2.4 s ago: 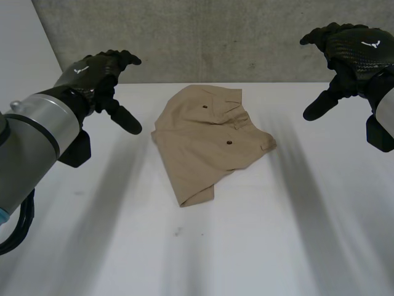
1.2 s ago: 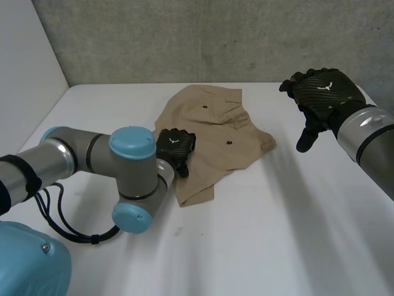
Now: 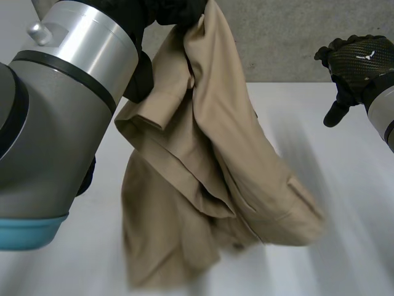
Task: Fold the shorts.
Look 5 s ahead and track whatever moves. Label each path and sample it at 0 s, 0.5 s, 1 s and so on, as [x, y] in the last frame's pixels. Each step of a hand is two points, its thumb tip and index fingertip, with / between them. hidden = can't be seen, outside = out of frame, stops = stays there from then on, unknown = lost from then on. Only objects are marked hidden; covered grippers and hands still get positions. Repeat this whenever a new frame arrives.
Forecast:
tan shorts: [206, 162] [189, 211] [186, 221] [188, 215] [198, 190] [203, 181] [203, 181] [202, 180] [202, 179] [210, 178] [218, 180]
left black-gloved robot hand: [196, 18]/[204, 5] [174, 105]/[179, 65] [168, 170]/[176, 114] [167, 237]/[176, 193] [122, 191]/[126, 161] [110, 184]/[107, 134] [112, 185]/[117, 133] [107, 193]/[111, 150] [106, 201]/[112, 163] [120, 214]/[129, 179] [138, 231]/[153, 202]
right black-gloved robot hand: [327, 124]/[316, 58] [321, 135]/[308, 71] [281, 183]/[257, 121] [231, 204]/[214, 150] [258, 133]/[253, 101] [278, 138]/[272, 89] [279, 214]/[260, 159] [268, 223]/[256, 190] [271, 221]/[263, 202] [293, 207]/[287, 190] [307, 204]/[301, 188]

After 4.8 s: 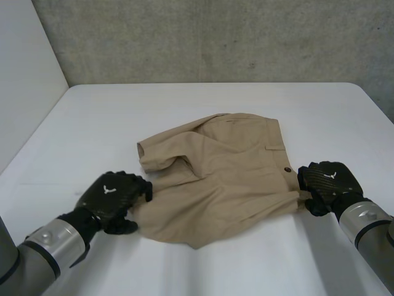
tan shorts: [218, 180] [218, 180] [219, 180] [219, 179] [220, 179] [218, 171] [212, 136] [214, 143] [215, 164] [214, 175] [212, 176]
left black-gloved robot hand: [135, 228]/[149, 199] [144, 236]/[158, 207] [149, 241]/[164, 211] [144, 229]/[157, 205] [145, 217]/[154, 202] [136, 172]/[143, 159] [124, 106]/[129, 91] [130, 142]/[135, 131] [132, 194]/[139, 177] [130, 231]/[140, 203] [127, 256]/[139, 221]
right black-gloved robot hand: [307, 203]/[302, 187] [306, 205]/[300, 189] [305, 207]/[299, 191] [304, 206]/[299, 192] [304, 206]/[299, 192] [305, 187]/[294, 169] [305, 110]/[293, 89] [296, 143]/[288, 127] [293, 192]/[283, 171] [294, 223]/[283, 196] [292, 210]/[284, 197]

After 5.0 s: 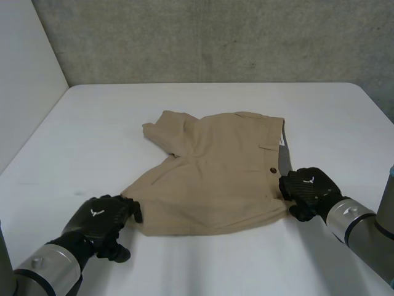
tan shorts: [212, 176] [214, 176] [215, 174] [214, 171] [209, 163] [224, 194] [227, 175] [228, 162] [230, 163] [230, 164] [251, 169]
left black-gloved robot hand: [127, 256]/[139, 221] [127, 243]/[136, 215] [127, 221]/[132, 200] [125, 197]/[126, 182] [110, 155]/[108, 142] [126, 202]/[126, 188] [159, 145]/[160, 133] [175, 114]/[177, 104] [167, 121]/[177, 81] [159, 162]/[172, 109] [149, 199]/[161, 145]
right black-gloved robot hand: [292, 210]/[284, 197] [294, 221]/[286, 206] [293, 221]/[285, 207] [304, 203]/[297, 190] [332, 158]/[327, 146] [337, 197]/[330, 186] [327, 164]/[322, 150] [315, 147]/[310, 130] [317, 141]/[313, 101] [315, 168]/[309, 132] [340, 186]/[331, 168]

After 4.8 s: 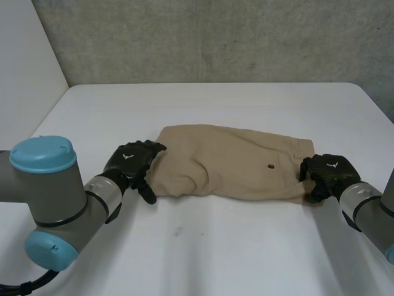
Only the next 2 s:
tan shorts: [230, 163] [283, 176] [239, 175] [241, 179] [242, 183]
left black-gloved robot hand: [153, 201]/[165, 148] [143, 197]/[155, 139] [140, 191]/[151, 131] [178, 198]/[184, 145] [209, 203]/[209, 156]
right black-gloved robot hand: [311, 197]/[302, 179] [384, 168]/[374, 152] [205, 201]/[188, 191] [240, 200]/[227, 173] [267, 200]/[257, 158]

